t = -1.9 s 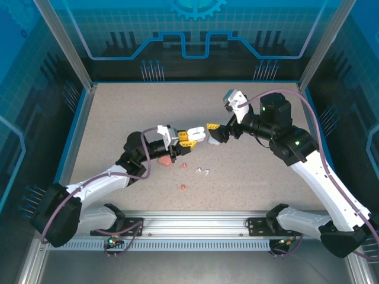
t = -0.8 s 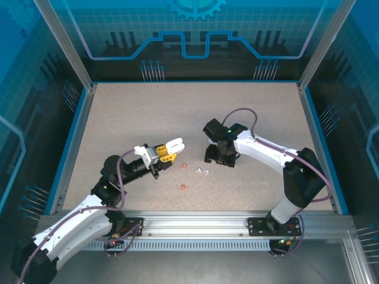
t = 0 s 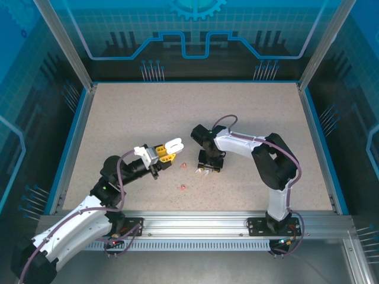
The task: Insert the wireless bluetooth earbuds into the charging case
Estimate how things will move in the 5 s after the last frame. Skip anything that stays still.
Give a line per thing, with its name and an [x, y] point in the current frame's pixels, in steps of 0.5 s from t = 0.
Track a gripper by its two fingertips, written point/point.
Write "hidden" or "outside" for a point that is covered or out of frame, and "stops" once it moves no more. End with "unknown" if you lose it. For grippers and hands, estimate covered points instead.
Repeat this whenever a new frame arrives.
white charging case: [174, 146] [174, 146] [174, 146] [177, 147] [184, 147] [191, 145] [193, 146] [195, 147] stops
white earbud: [207, 172] [207, 172] [208, 171] [208, 168] hidden [208, 138] [206, 142] [204, 143] [202, 144] stops
robot's left gripper: [173, 149]/[175, 153] [173, 149]/[175, 153] [173, 149]/[175, 153] [176, 150]/[178, 154] [183, 149]/[185, 152] [189, 147]/[191, 150] [191, 149]/[193, 152] [194, 150]/[196, 154] stops
robot's right gripper: [204, 169]/[213, 171] [204, 170]/[211, 172] [205, 171]/[210, 172] [207, 162]/[211, 162] [212, 145]/[216, 144] [209, 141]/[212, 139] [208, 146]/[210, 143] [206, 146]/[208, 143] stops

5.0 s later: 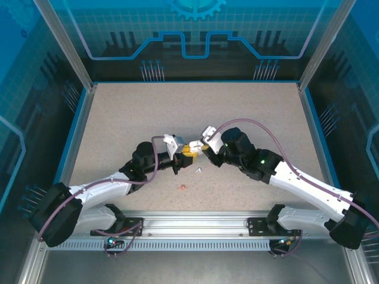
white charging case: [197, 148] [197, 149] [197, 148] [194, 146] [186, 144] [179, 142] [178, 143] [178, 143] [179, 144] [183, 145] [189, 145]
white earbud: [200, 145] [200, 147] [199, 147] [195, 146] [188, 144] [182, 143] [181, 144] [182, 144] [182, 145] [186, 146] [191, 146]
robot's left gripper: [195, 150]/[197, 154] [196, 151]/[198, 155] [196, 151]/[198, 154] [195, 147]/[197, 150] [181, 143]/[183, 148] [178, 146]/[181, 150] [177, 146]/[179, 150] [177, 147]/[180, 151] [177, 147]/[180, 151] [182, 149]/[184, 152] [188, 149]/[190, 152]
robot's right gripper: [205, 147]/[207, 144] [205, 149]/[207, 146] [199, 156]/[209, 142] [216, 136]/[237, 123] [217, 150]/[233, 150] [203, 168]/[213, 167] [197, 169]/[204, 167] [197, 170]/[201, 169] [197, 169]/[199, 168] [207, 150]/[210, 148] [213, 136]/[215, 134]

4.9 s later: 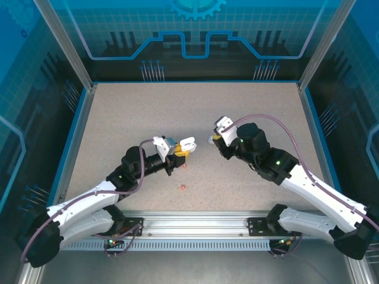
white charging case: [188, 145] [192, 144] [192, 144] hidden [193, 143] [194, 142] [194, 141] [194, 142] [196, 144] [202, 148] [208, 154]
white earbud: [190, 146] [193, 145] hidden hidden hidden hidden [197, 142] hidden hidden hidden hidden
robot's left gripper: [186, 148]/[189, 152] [191, 147]/[193, 150] [192, 146]/[194, 149] [192, 146]/[194, 149] [193, 147]/[195, 150] [193, 145]/[195, 148] [194, 144]/[195, 148] [194, 144]/[196, 148] [194, 144]/[195, 148] [196, 148]/[198, 151] [206, 156]/[208, 156]
robot's right gripper: [215, 136]/[218, 133] [200, 140]/[202, 137] [194, 142]/[196, 139] [191, 143]/[193, 140] [190, 148]/[195, 138] [204, 135]/[220, 116] [201, 139]/[211, 131] [194, 141]/[199, 135] [196, 144]/[200, 136] [220, 136]/[240, 132] [240, 142]/[260, 143]

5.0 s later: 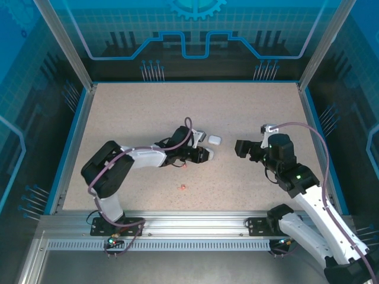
pink charging case: hidden [165, 160] [165, 160] [165, 160] [165, 160] hidden hidden hidden hidden hidden [202, 140]
robot's left gripper: [206, 156]/[208, 156] [211, 157]/[213, 157] [206, 158]/[214, 158] [191, 142]/[201, 142] [148, 132]/[166, 133] [118, 132]/[140, 132] [110, 132]/[133, 133] [110, 133]/[133, 134] [110, 133]/[133, 134] [135, 133]/[154, 134] [175, 132]/[183, 135]
robot's right gripper: [239, 142]/[260, 143] [244, 145]/[264, 148] [243, 146]/[263, 149] [238, 149]/[258, 150] [204, 155]/[223, 147] [168, 163]/[180, 147] [164, 168]/[172, 152] [164, 169]/[170, 157] [170, 168]/[174, 159] [190, 154]/[195, 143] [204, 148]/[210, 136]

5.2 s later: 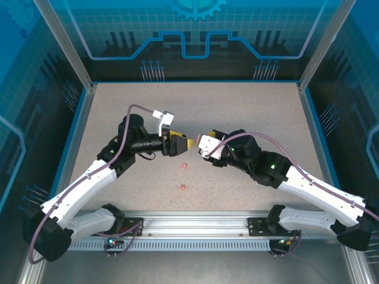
pink charging case: [202, 140] [202, 141] hidden hidden [199, 142] [197, 143] [197, 143] [195, 140] [194, 140] [177, 139] [166, 139]
robot's left gripper: [186, 137]/[193, 142] [198, 140]/[203, 145] [202, 143]/[206, 145] [203, 143]/[205, 145] [197, 142]/[199, 146] [195, 143]/[196, 147] [195, 143]/[196, 148] [195, 142]/[196, 146] [192, 143]/[194, 147] [174, 140]/[177, 145] [166, 142]/[168, 147]
robot's right gripper: [205, 148]/[210, 136] [204, 149]/[209, 136] [203, 149]/[208, 136] [204, 149]/[211, 132] [212, 152]/[225, 128] [201, 153]/[212, 131] [200, 145]/[211, 124] [202, 136]/[214, 118] [206, 133]/[220, 116] [209, 141]/[223, 139] [186, 160]/[196, 158]

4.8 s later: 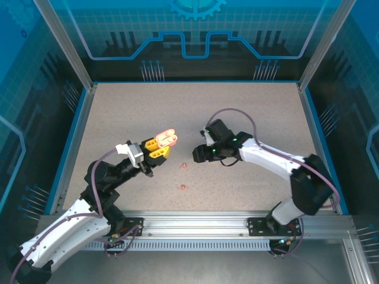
pink charging case: [166, 138] [165, 140] [165, 140] [165, 141] [166, 140] [174, 143] [182, 144] [184, 144] stops
pink earbud: [184, 166] [184, 166] hidden hidden hidden hidden hidden hidden hidden hidden [182, 146]
robot's left gripper: [167, 141]/[169, 146] [165, 143]/[167, 147] [165, 143]/[168, 148] [165, 143]/[168, 147] [165, 143]/[168, 148] [174, 146]/[177, 150] [182, 147]/[184, 150] [185, 147]/[187, 150] stops
robot's right gripper: [196, 157]/[207, 156] [183, 163]/[191, 161] [182, 165]/[189, 163] [182, 166]/[187, 164] [184, 164]/[187, 163] [199, 142]/[203, 141] [207, 127]/[210, 125] [195, 136]/[198, 132] [187, 142]/[189, 138] [185, 143]/[187, 139] [184, 146]/[187, 141]

